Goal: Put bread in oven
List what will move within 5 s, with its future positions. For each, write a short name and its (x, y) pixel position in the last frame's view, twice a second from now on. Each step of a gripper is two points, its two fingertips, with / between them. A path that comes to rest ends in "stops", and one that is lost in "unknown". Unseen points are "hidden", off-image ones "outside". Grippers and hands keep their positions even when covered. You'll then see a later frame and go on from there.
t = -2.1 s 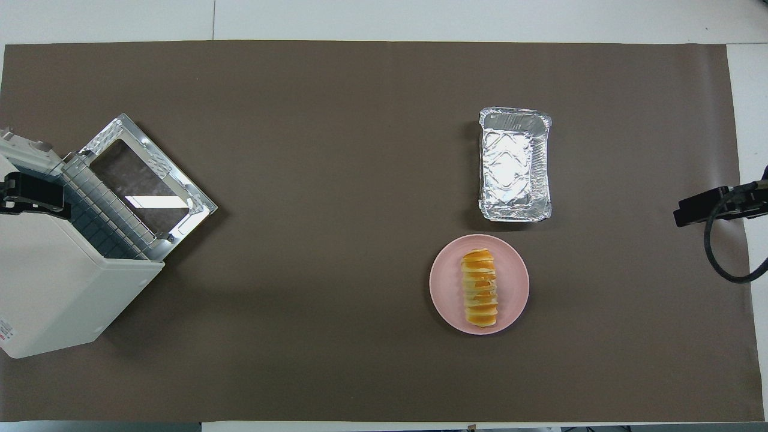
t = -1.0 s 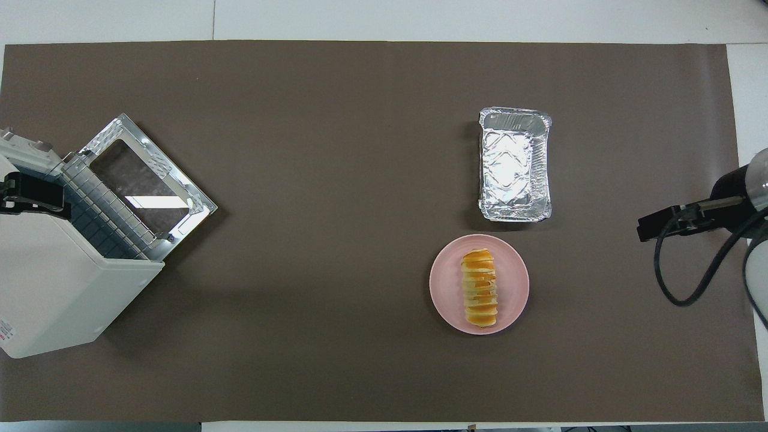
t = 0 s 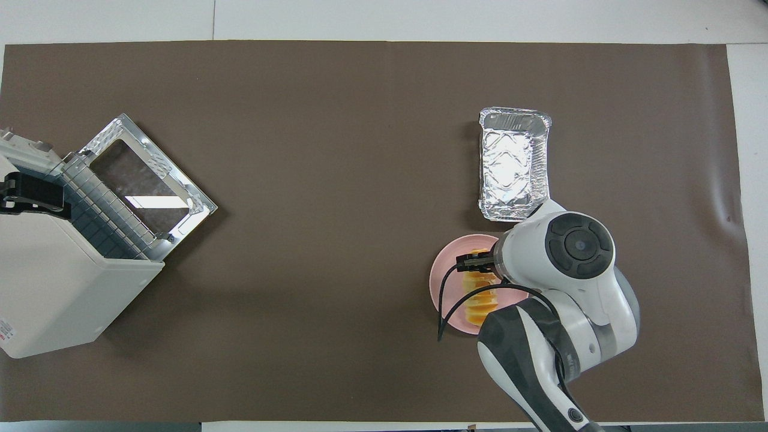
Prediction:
ridged golden bread: (480, 287) (480, 287) (480, 279) (481, 258) (490, 228) (515, 178) (518, 157) (513, 151) stops
robot's right gripper: (519, 261)/(473, 264) (504, 259)/(461, 262) (490, 260)/(455, 263) (476, 257)/(468, 257) (493, 192)/(486, 192) (519, 144)/(512, 144) (519, 135)/(513, 134) (514, 125)/(507, 125) (525, 128)/(496, 126) (544, 131)/(501, 128) (572, 140)/(530, 141)

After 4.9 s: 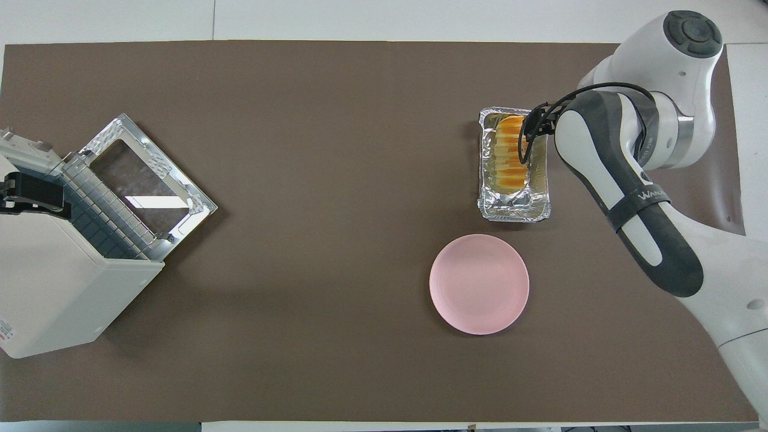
ridged golden bread: (511, 152) (511, 152) (511, 152) (515, 154) (515, 146) (378, 168) (325, 193) (321, 204) stops
aluminium foil tray: (515, 164) (515, 164) (515, 164) (515, 166) (516, 159) (370, 182) (318, 207) (317, 217) stops
robot's left gripper: (64, 209)/outside (64, 209)/outside (64, 209)/outside (64, 209)/outside (64, 209)/outside (64, 209)/outside (64, 209)/outside (64, 209)/outside (64, 209)/outside (130, 179)/(63, 181) (290, 173)/(236, 170)
robot's right gripper: (572, 136)/(530, 137) (570, 156)/(529, 160) (549, 161)/(534, 163) (541, 158)/(540, 158) (535, 142)/(534, 143) (409, 176)/(408, 176) (354, 202)/(353, 202) (351, 212)/(350, 212) (363, 212)/(334, 208) (434, 164)/(388, 148) (593, 137)/(544, 132)

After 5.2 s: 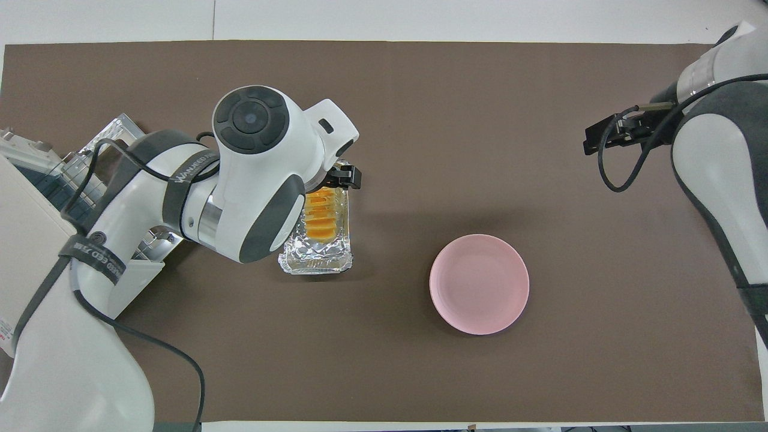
ridged golden bread: (319, 203) hidden hidden hidden hidden (233, 171) (129, 168) (89, 189) (81, 200) (79, 208) (81, 210)
aluminium foil tray: (316, 216) (316, 216) (316, 216) (313, 215) (291, 200) (224, 184) (124, 179) (92, 197) (86, 203) stops
robot's left gripper: (346, 184)/(298, 180) (366, 209)/(321, 208) (362, 224)/(337, 226) (350, 226)/(346, 227) (332, 200)/(332, 200) (206, 138)/(206, 138) (147, 145)/(146, 145) (127, 176)/(126, 177) (117, 194)/(116, 195) (111, 197)/(110, 197) (114, 199)/(112, 201)
robot's right gripper: (644, 146)/(591, 150) (695, 185)/(635, 195) (721, 202)/(658, 210) (738, 191)/(673, 198) (732, 191)/(669, 197) (736, 190)/(672, 196) stops

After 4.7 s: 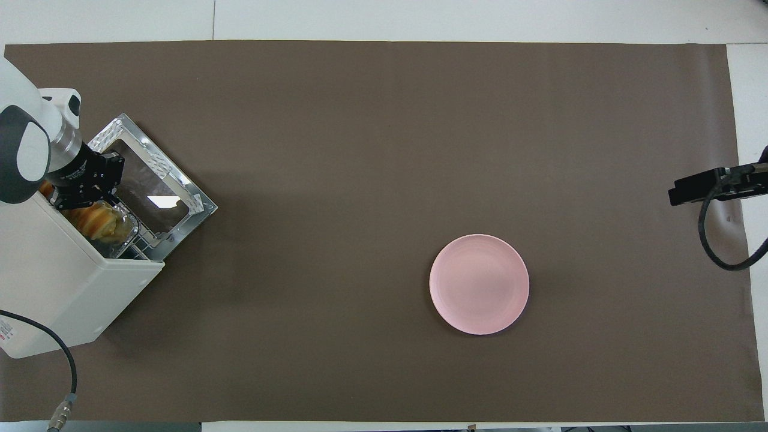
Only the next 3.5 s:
robot's left gripper: (112, 199)/(112, 199) (118, 195)/(107, 203) (129, 168)/(85, 197) (124, 140)/(73, 165) (86, 170)/(20, 185) (53, 202)/outside (47, 197)/outside (68, 188)/(3, 197)

